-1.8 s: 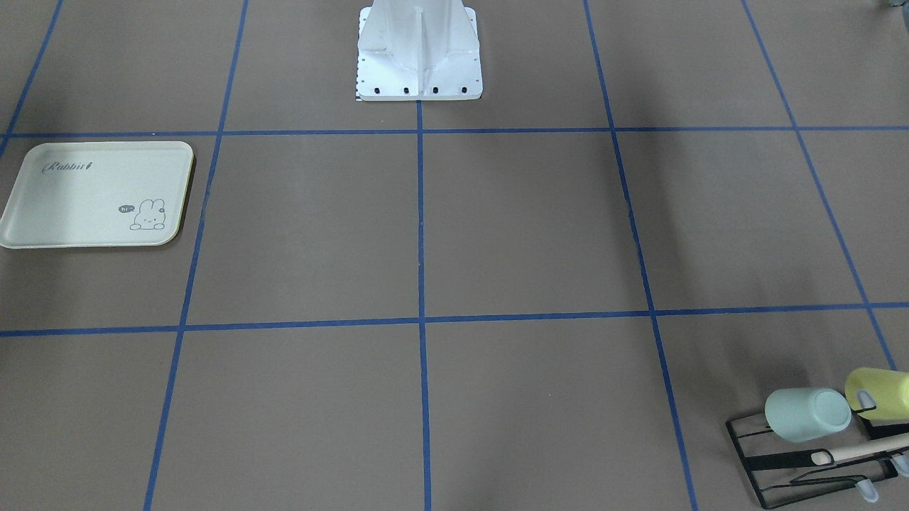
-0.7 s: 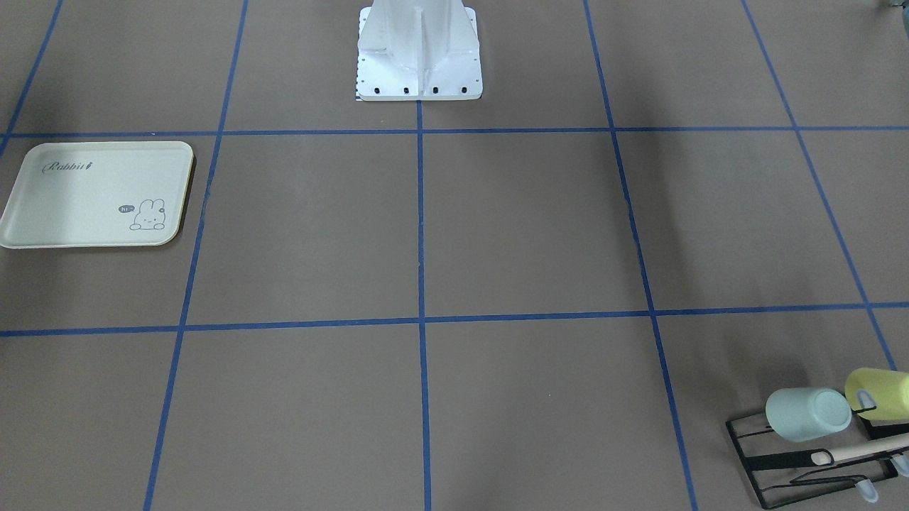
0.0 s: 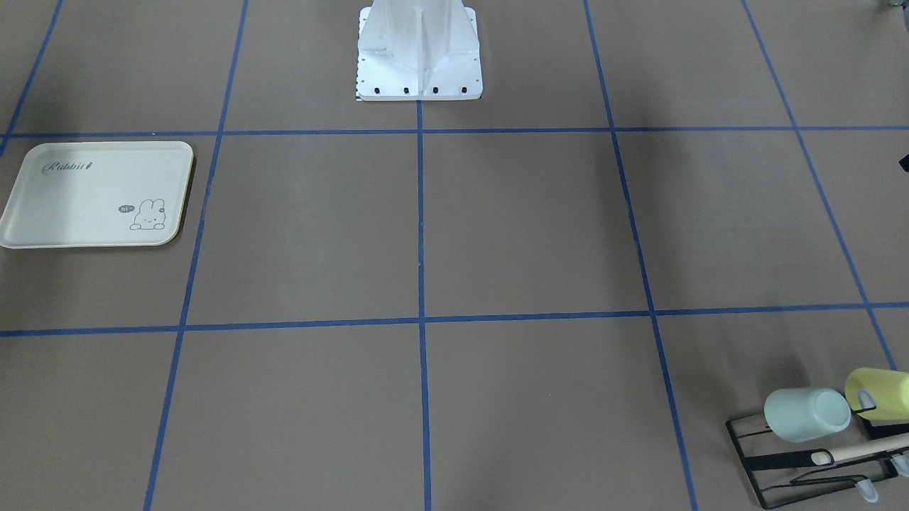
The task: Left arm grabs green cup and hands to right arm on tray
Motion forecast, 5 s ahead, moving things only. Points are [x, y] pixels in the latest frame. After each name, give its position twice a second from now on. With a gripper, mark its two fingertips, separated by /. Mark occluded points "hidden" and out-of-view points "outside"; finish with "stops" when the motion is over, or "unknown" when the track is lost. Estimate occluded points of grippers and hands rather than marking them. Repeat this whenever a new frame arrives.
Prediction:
pale green cup: [807, 413] [807, 413] [807, 413] [807, 413] [807, 413] [807, 413] [807, 413] [807, 413] [806, 414] [805, 415] [821, 399]
robot's left gripper: outside/[906, 170] outside/[867, 215] [891, 278]/[832, 281] [850, 336]/[789, 345] [832, 357]/[772, 369] [836, 374]/[778, 386] [846, 388]/[787, 401] [852, 404]/[793, 418] [851, 409]/[793, 422] [848, 410]/[792, 423] [842, 416]/[800, 426]

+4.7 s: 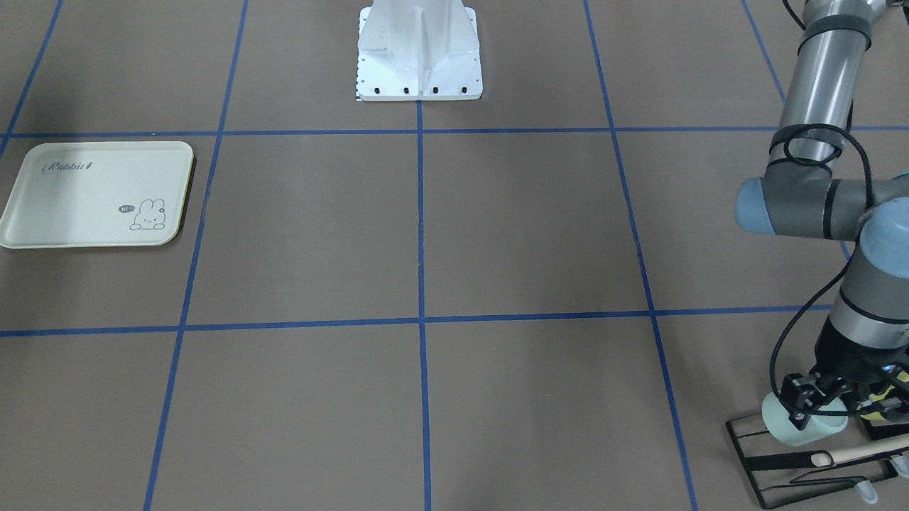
pale green cup: [804, 416] [832, 388] [860, 359] [772, 291] [651, 212] [552, 145] [503, 109] [454, 72] [422, 38] [399, 18] [384, 9]
robot's left gripper: [845, 412]/[795, 424] [855, 414]/[812, 423] outside/[873, 372] [859, 273]/[817, 280] [687, 191]/[655, 194] [583, 150]/[558, 149] [547, 135]/[528, 132] [483, 89]/[476, 83] [443, 47]/[438, 42] [428, 30]/[423, 24] [407, 20]/[401, 13]
robot's right gripper: outside outside outside outside [3, 228]/outside [95, 213]/[50, 236] [202, 148]/[174, 181] [295, 78]/[276, 122] [343, 32]/[337, 83] [351, 19]/[348, 73] [360, 13]/[359, 58]

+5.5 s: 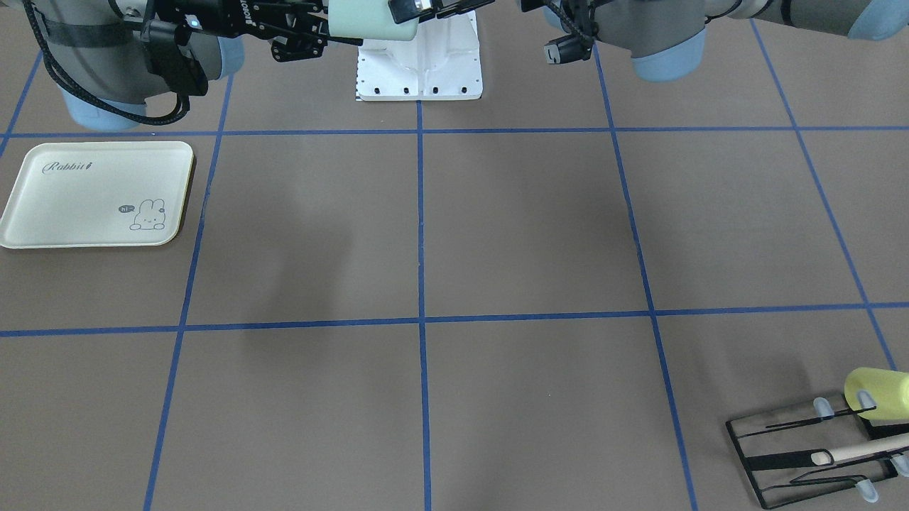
pale green cup: [372, 4] [366, 3] [355, 5] [285, 61] [214, 118] [155, 160] [122, 170] [90, 180] [67, 187] [72, 187] [77, 187]
robot's left gripper: [401, 18]/[394, 12] [400, 15]/[391, 7] [407, 4]/outside [427, 21]/[424, 6] [453, 68]/[445, 52] [476, 107]/[449, 95] [522, 151]/[486, 150] [544, 169]/[505, 174] stops
robot's right gripper: [363, 12]/[364, 39] [362, 14]/[363, 26] [359, 21]/[359, 24] [317, 58]/[317, 60] [224, 141]/[224, 143] [124, 185]/[123, 186] [49, 205]/[47, 205] [31, 195]/[28, 195] [53, 196]/[50, 196] [59, 193]/[57, 193] [66, 193]/[58, 194]

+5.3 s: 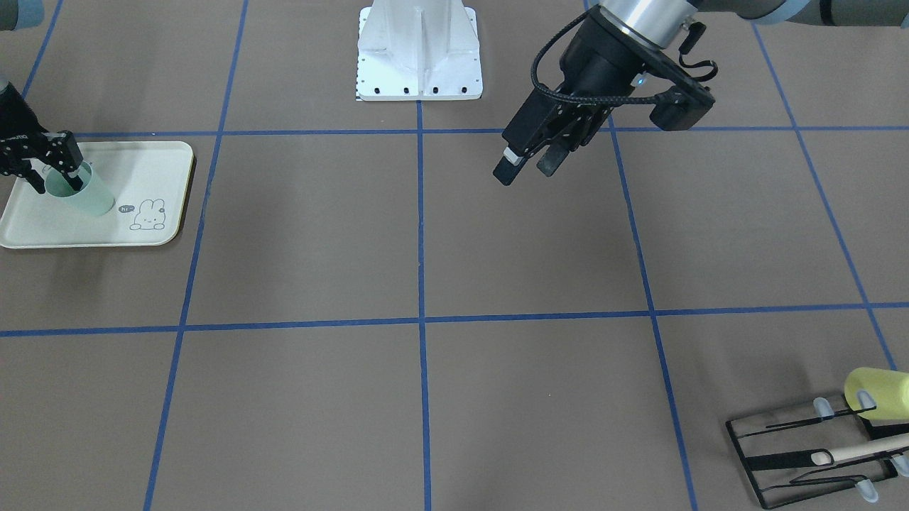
robot's left gripper: [542, 171]/[503, 177] [544, 172]/[504, 178] [614, 205]/[567, 210] [786, 218]/[727, 217] outside/[880, 184] outside outside outside stops
robot's right gripper: [78, 190]/[47, 192] [64, 172]/[12, 177] outside outside outside outside outside outside outside outside outside

